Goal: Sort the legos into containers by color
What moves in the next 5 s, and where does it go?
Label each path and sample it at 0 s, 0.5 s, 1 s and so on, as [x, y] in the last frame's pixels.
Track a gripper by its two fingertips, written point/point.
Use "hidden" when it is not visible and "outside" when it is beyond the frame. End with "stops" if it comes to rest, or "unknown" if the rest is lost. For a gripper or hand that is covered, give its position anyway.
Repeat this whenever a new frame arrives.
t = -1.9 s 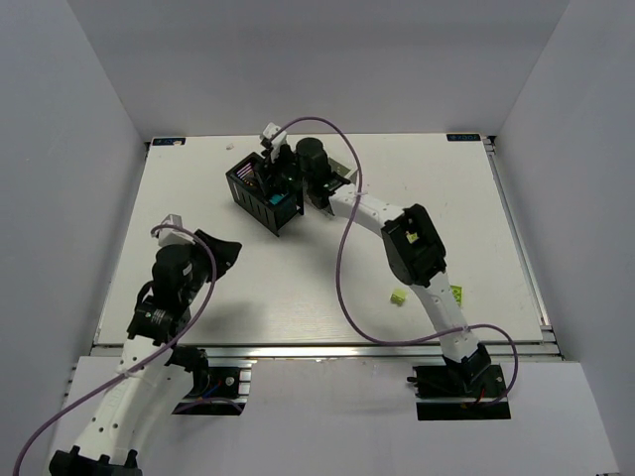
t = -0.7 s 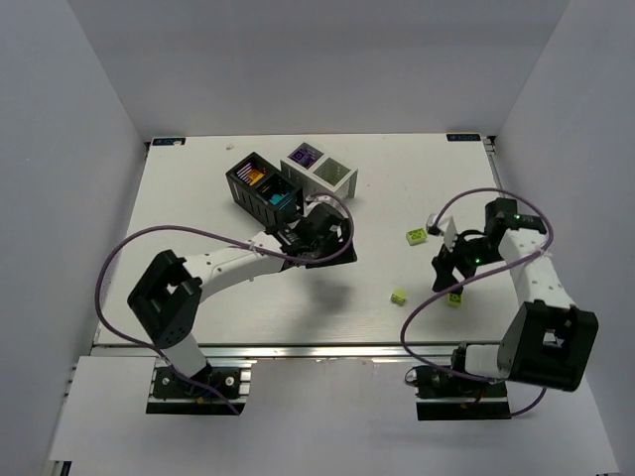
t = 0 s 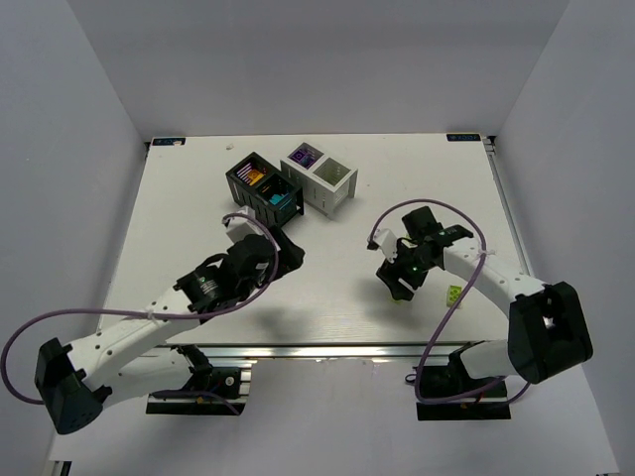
small lime green lego brick: [398, 297] hidden hidden hidden [327, 165] hidden hidden hidden hidden hidden hidden
robot's left gripper: [274, 263]/[302, 251] [264, 267]/[290, 253] [263, 265]/[291, 251] [262, 265]/[290, 250] [258, 264]/[285, 249] [259, 261]/[287, 247] [258, 251]/[288, 242] [254, 246]/[284, 238] [252, 252]/[280, 242] stops
robot's right gripper: [394, 297]/[404, 278] [396, 302]/[403, 290] [384, 270]/[387, 263] [329, 153]/[334, 146] [326, 166]/[331, 161] [326, 176]/[344, 157] [416, 225]/[425, 209] [443, 284]/[464, 268] [444, 299]/[467, 291] [447, 301]/[468, 294] [444, 292]/[461, 288]

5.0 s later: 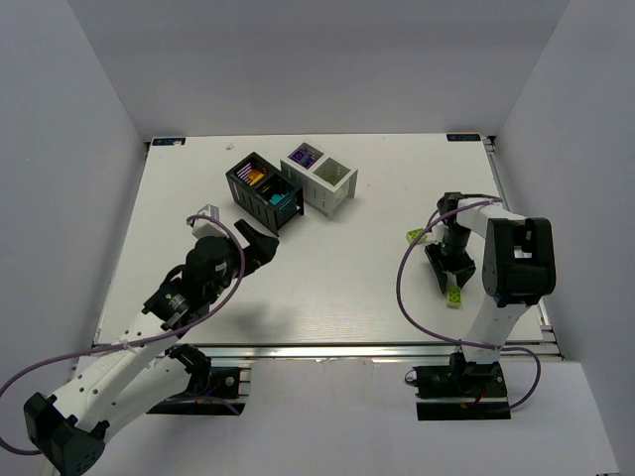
rectangular lime green lego brick: [453, 297] [450, 289] [440, 263] [381, 192] [335, 169] [335, 178] stops
rectangular lime green lego brick: [417, 236] [417, 236] [417, 236] [417, 236] [417, 236] [417, 236] [417, 236] [417, 236] [417, 236] [417, 237] [397, 213]
robot's left gripper: [251, 253]/[276, 240] [253, 253]/[278, 240] [256, 253]/[280, 240] [257, 256]/[282, 243] [254, 258]/[279, 245] [256, 258]/[280, 244] [275, 245]/[275, 245] [268, 254]/[287, 244] stops
robot's right gripper: [445, 292]/[460, 289] [447, 302]/[459, 299] [431, 263]/[440, 260] [369, 173]/[376, 167] [328, 160]/[336, 155] [325, 168]/[343, 153] [390, 167]/[395, 163] [410, 231]/[435, 218] [408, 239]/[432, 229] [408, 242]/[425, 235] [399, 223]/[413, 216]

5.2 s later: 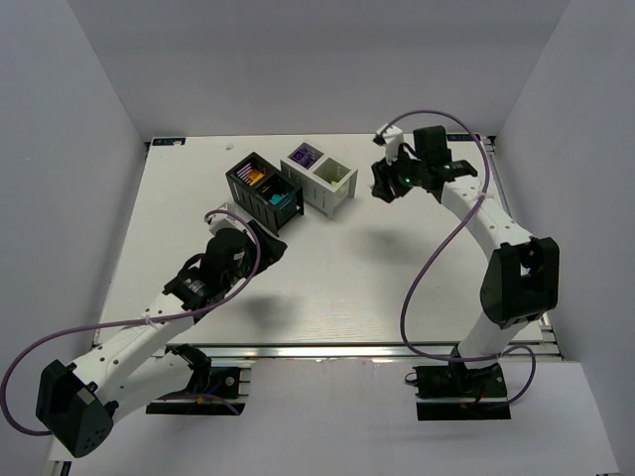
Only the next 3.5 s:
rectangular lime green lego brick: [378, 189] hidden [331, 180] stops
robot's left gripper: [266, 255]/[284, 244] [265, 256]/[283, 245] [264, 256]/[282, 245] [260, 255]/[285, 241] [260, 246]/[285, 233] stops
robot's right gripper: [373, 192]/[385, 182] [331, 165]/[342, 156] [324, 171]/[344, 156] [344, 175]/[365, 156] [391, 216]/[416, 200] [403, 222]/[433, 212] [405, 220]/[436, 212] [407, 220]/[438, 211]

